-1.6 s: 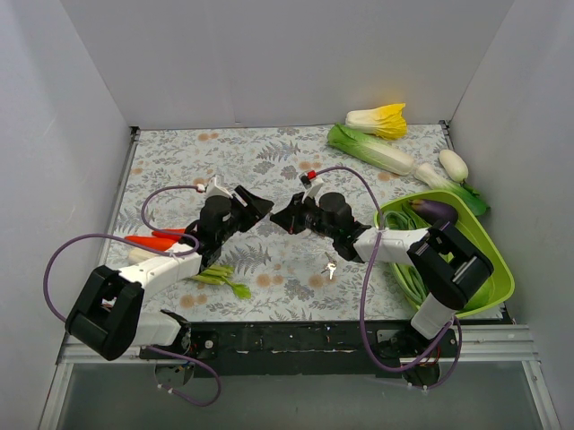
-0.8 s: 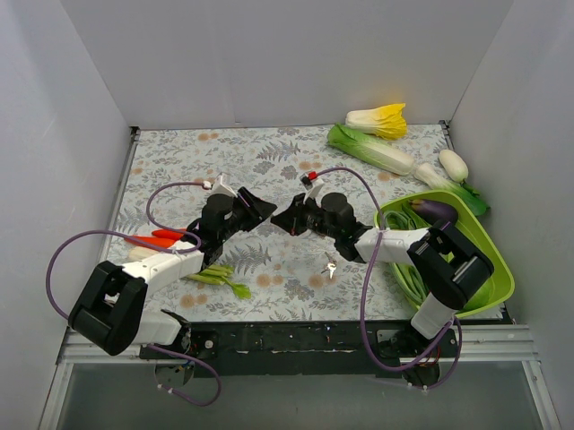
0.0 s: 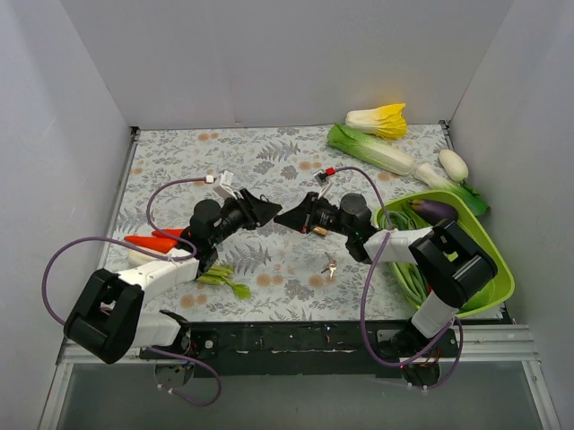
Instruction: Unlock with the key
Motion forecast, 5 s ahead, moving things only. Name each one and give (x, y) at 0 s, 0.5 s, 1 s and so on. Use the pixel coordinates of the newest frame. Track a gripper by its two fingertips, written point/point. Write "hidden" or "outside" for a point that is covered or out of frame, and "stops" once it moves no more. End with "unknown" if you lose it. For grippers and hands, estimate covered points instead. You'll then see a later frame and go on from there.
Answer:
small brass padlock: (267, 203) (267, 201) (268, 203) (271, 224) (269, 237) (268, 242) (267, 244) (273, 231) (272, 224) (263, 218) (257, 215)
robot's left gripper: (275, 208)/(281, 206) (276, 205)/(282, 206) (270, 207)/(276, 207) (279, 236)/(279, 240) (276, 248)/(273, 253) (276, 251)/(272, 256) (275, 254)/(270, 259) (277, 236)/(279, 240) (267, 228)/(276, 232) (263, 225)/(273, 228) (251, 226)/(261, 227)
robot's right gripper: (275, 218)/(275, 218) (275, 217)/(275, 217) (292, 227)/(297, 218) (293, 218)/(297, 200) (277, 235)/(274, 217) (267, 242)/(264, 230) (267, 237)/(267, 236) (275, 223)/(275, 223) (273, 218)/(273, 218) (269, 218)/(273, 215) (287, 221)/(298, 214)

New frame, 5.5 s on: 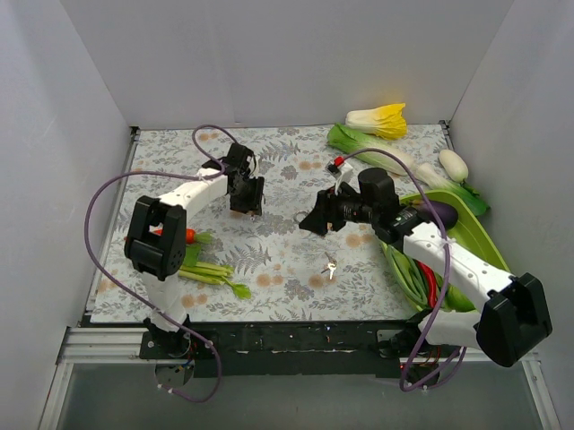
large brass padlock: (314, 224) (314, 224) (314, 224) (314, 224) (314, 224) (314, 224) (314, 224) (314, 224) (312, 222) (308, 217) (308, 211)
robot's left gripper: (249, 213)/(259, 214) (247, 211)/(257, 212) (241, 212)/(257, 214) (235, 207)/(263, 209) (235, 161)/(264, 162) (231, 183)/(255, 179) stops
robot's right gripper: (299, 224)/(310, 217) (310, 231)/(322, 224) (313, 233)/(325, 226) (314, 234)/(326, 227) (319, 234)/(332, 227) (323, 243)/(335, 240) (331, 260)/(341, 259) (329, 256)/(338, 256) (321, 239)/(330, 238) (310, 230)/(319, 230) (301, 225)/(309, 225)

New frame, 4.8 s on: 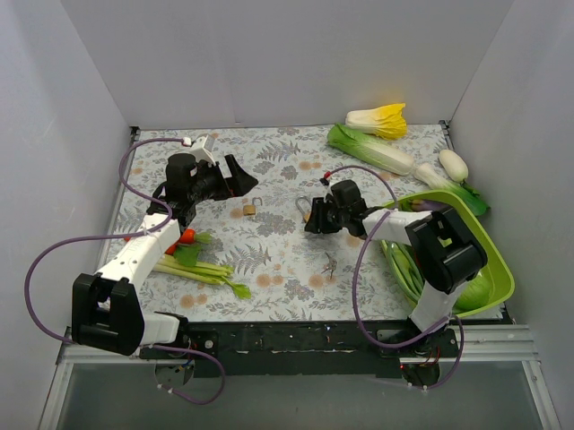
silver keys on a ring: (330, 267) (330, 267) (330, 267) (330, 267) (331, 265) (331, 263) (319, 244) (306, 234) stops
robot's left gripper: (233, 184)/(257, 180) (234, 186)/(257, 181) (234, 186)/(258, 182) (236, 190)/(260, 185) (237, 190)/(260, 185) (238, 189)/(261, 185) (270, 192)/(286, 198) (296, 218)/(298, 230) (305, 230)/(304, 239) (308, 241)/(307, 244) (308, 241)/(307, 243)
robot's right gripper: (305, 228)/(313, 227) (302, 224)/(312, 223) (326, 246)/(338, 244) (329, 259)/(338, 258) (328, 260)/(335, 260) (332, 258)/(332, 258) (321, 238)/(321, 238) (303, 222)/(303, 222) stops

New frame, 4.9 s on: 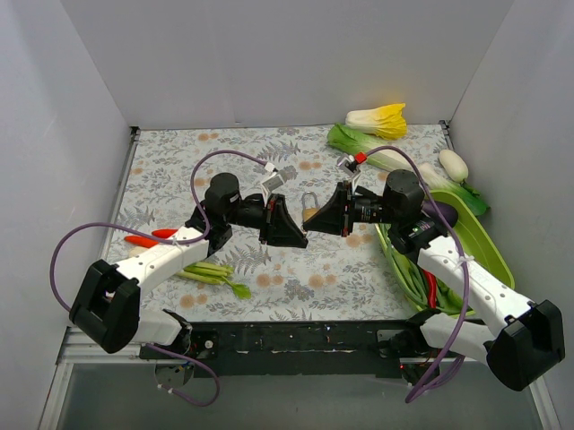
silver keys on a ring: (305, 234) (306, 235) (307, 235) (306, 235) (306, 236) (307, 236) (307, 241) (305, 240) (303, 244) (304, 247) (305, 253)
robot's left gripper: (307, 242)/(307, 244) (307, 239)/(307, 243) (308, 236)/(308, 244) (307, 241)/(306, 245) (307, 242)/(306, 243) (305, 242)/(306, 243) (303, 247)/(303, 248) (302, 245)/(302, 246) (301, 252)/(302, 253) (300, 254)/(301, 255) (302, 257)/(302, 258)
robot's right gripper: (302, 225)/(302, 225) (304, 226)/(304, 226) (304, 226)/(304, 226) (304, 226)/(304, 226) (304, 226)/(304, 226) (306, 227)/(306, 227) (308, 236)/(308, 236) (306, 241)/(308, 237) (304, 247)/(305, 243) (305, 245)/(307, 240) (302, 249)/(303, 245)

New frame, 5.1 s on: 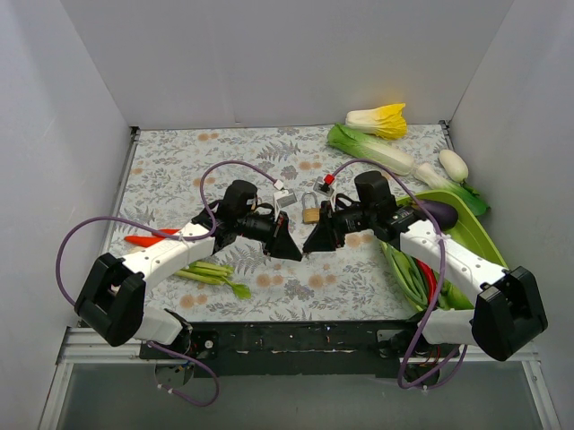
silver keys on a ring: (305, 254) (307, 256) (304, 255) (304, 236) (303, 225) (304, 224) (304, 225) (302, 233) (304, 263) (301, 272) (300, 276)
robot's left gripper: (302, 257)/(302, 258) (301, 259)/(302, 260) (296, 235)/(307, 248) (287, 222)/(297, 224) (295, 223)/(301, 222) (300, 220)/(302, 220) (301, 219)/(301, 219) (300, 228)/(301, 228) (299, 257)/(300, 258) (297, 268)/(297, 269) (297, 270)/(297, 271)
robot's right gripper: (302, 248)/(303, 246) (302, 249)/(302, 249) (302, 247)/(302, 247) (304, 224)/(304, 224) (305, 213)/(305, 213) (304, 212)/(304, 212) (304, 214)/(304, 214) (302, 224)/(304, 220) (305, 243)/(309, 232) (305, 264)/(305, 255) (299, 271)/(298, 268)

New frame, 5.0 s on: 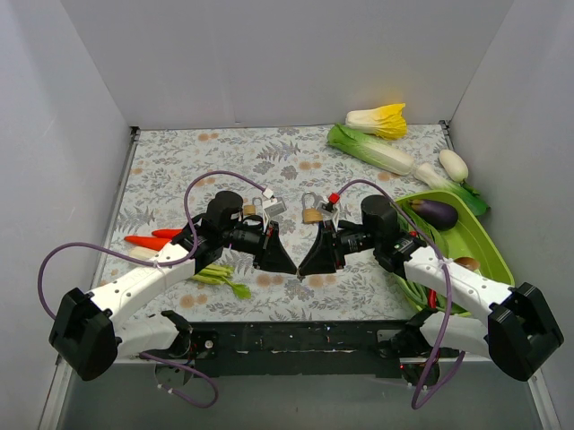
large brass padlock: (311, 209) (311, 209) (311, 209) (311, 209) hidden hidden (311, 211) (312, 213) (314, 218) (315, 222) (315, 223)
silver keys on a ring: (300, 276) (299, 277) (315, 242) (343, 218) (352, 217) (352, 221) (350, 223) (347, 228) (342, 240) (334, 250) (325, 255)
robot's left gripper: (297, 270)/(297, 271) (296, 270)/(297, 271) (291, 228)/(307, 241) (286, 222)/(311, 217) (294, 219)/(322, 221) (298, 216)/(325, 219) (299, 216)/(320, 219) (301, 217)/(318, 220) (306, 219)/(323, 218) (308, 231)/(323, 225) (306, 234)/(319, 226)
robot's right gripper: (299, 271)/(298, 268) (298, 271)/(298, 271) (304, 245)/(304, 245) (352, 209)/(352, 209) (358, 213)/(358, 213) (354, 220)/(354, 220) (353, 221)/(353, 221) (352, 223)/(352, 223) (350, 232)/(350, 232) (335, 249)/(335, 249) (326, 253)/(326, 253)

